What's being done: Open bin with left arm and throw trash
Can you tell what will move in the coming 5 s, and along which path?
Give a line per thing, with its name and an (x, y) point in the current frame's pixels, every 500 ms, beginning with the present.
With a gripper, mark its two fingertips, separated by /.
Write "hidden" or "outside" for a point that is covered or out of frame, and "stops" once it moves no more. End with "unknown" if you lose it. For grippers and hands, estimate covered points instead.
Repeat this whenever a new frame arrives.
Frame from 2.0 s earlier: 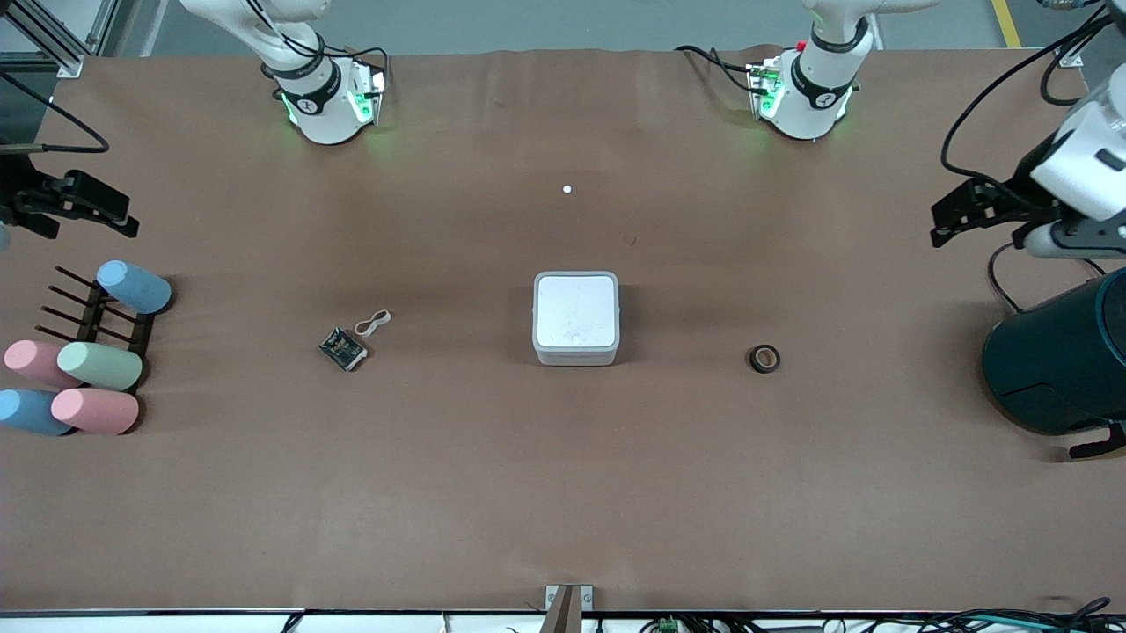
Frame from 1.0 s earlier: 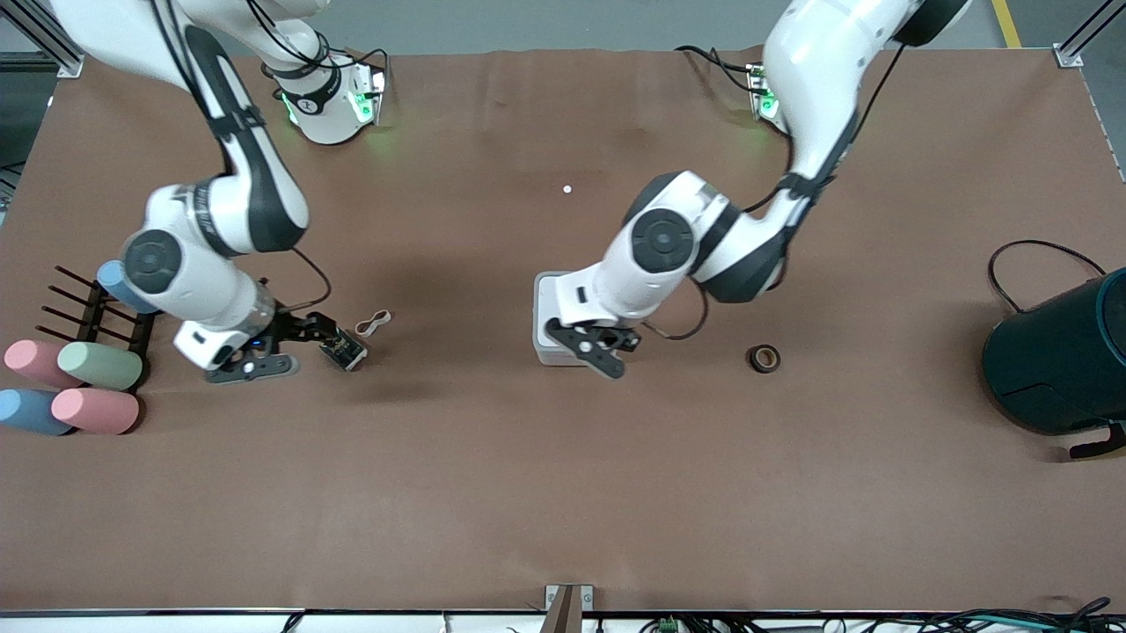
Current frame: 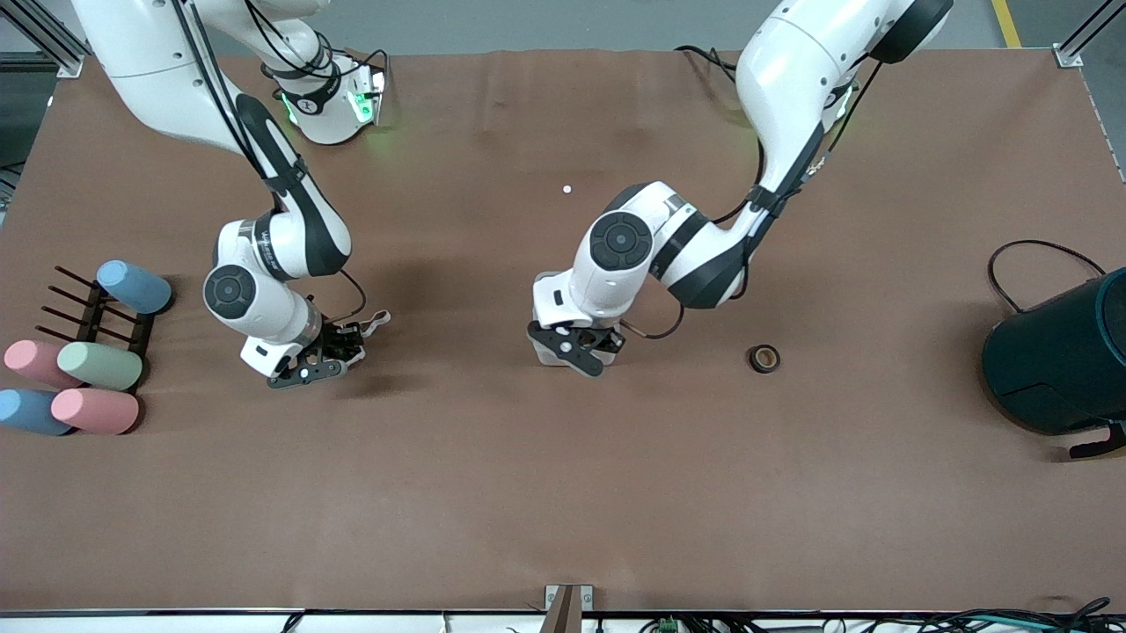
small black packet: (343, 350) (339, 341) (404, 310) (473, 293) (537, 283) (570, 289) (570, 292) (566, 299) stops
robot's left gripper: (580, 342)/(581, 343) (700, 365)/(708, 371) (740, 360)/(774, 393) (741, 349)/(777, 381) (763, 344)/(799, 374) (725, 335)/(762, 363) (748, 343)/(787, 371) (748, 344)/(783, 369) (753, 353)/(774, 369) (702, 347)/(727, 362) (621, 312)/(647, 322)
robot's right gripper: (328, 353)/(355, 347) (336, 345)/(346, 343) (371, 329)/(382, 326) (505, 281)/(517, 279) (538, 292)/(549, 291) (560, 302)/(571, 301) (564, 304)/(576, 302) (542, 310)/(582, 307) (409, 333)/(461, 333) (357, 311)/(405, 311) (327, 321)/(368, 327)

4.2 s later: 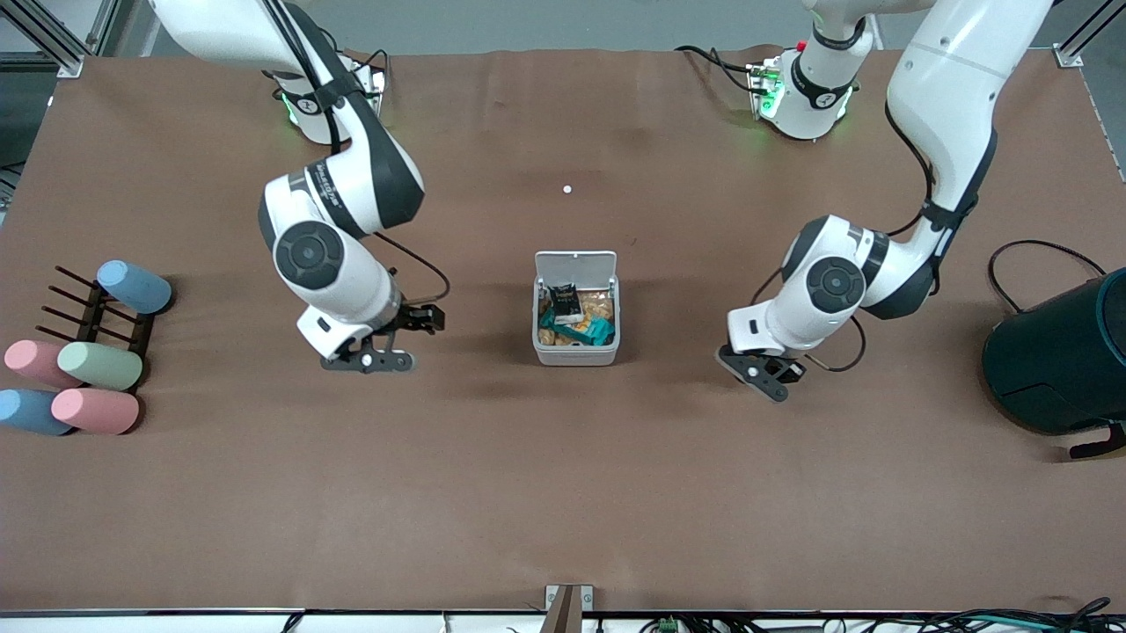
white looped band: hidden hidden hidden (373, 324) (377, 328) (418, 326) (495, 314) (570, 306) (574, 311) (570, 306) (565, 299)
robot's left gripper: (740, 359)/(761, 375) (666, 332)/(693, 345) (611, 310)/(636, 319) (591, 306)/(616, 315) (590, 306)/(615, 315) (588, 313)/(636, 327) (680, 348)/(738, 352) (838, 356)/(899, 348) (911, 281)/(983, 272) (927, 259)/(998, 252) (940, 257)/(1007, 251)
robot's right gripper: (381, 329)/(432, 329) (341, 312)/(385, 315) (337, 324)/(375, 332) (367, 321)/(386, 324) (378, 323)/(381, 323) (406, 319)/(409, 319) (504, 299)/(507, 298) (554, 293)/(557, 292) (557, 295)/(566, 294) (538, 299)/(584, 292) (456, 307)/(514, 305)

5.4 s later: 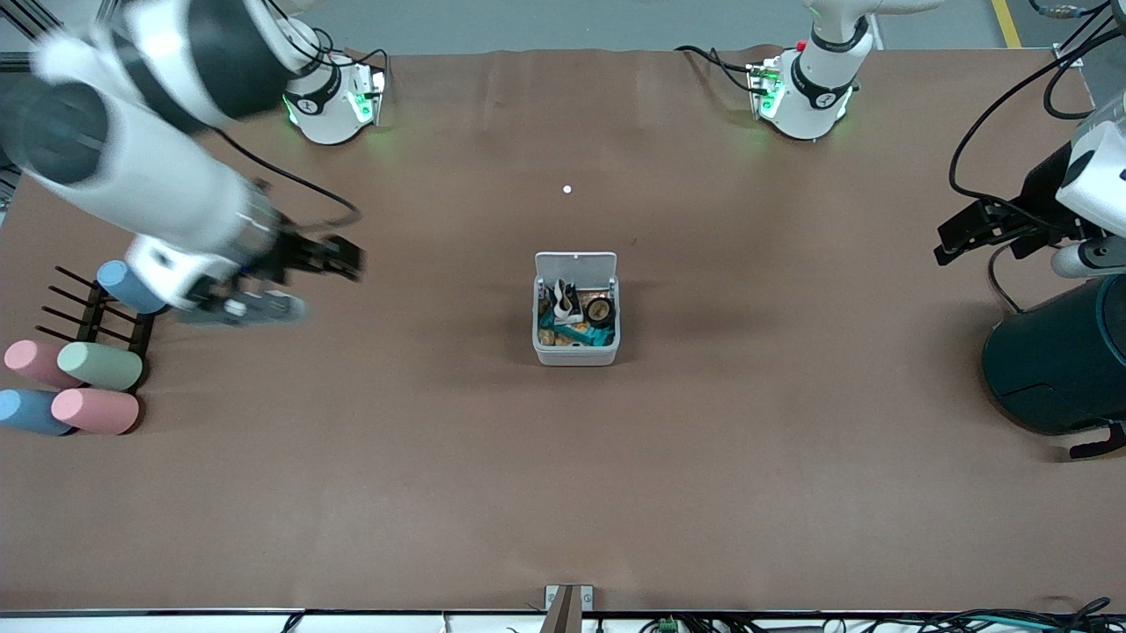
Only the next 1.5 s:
robot's right gripper: (285, 275)/(351, 271) (79, 175)/(155, 170) outside/(86, 186) (26, 214)/(105, 214)

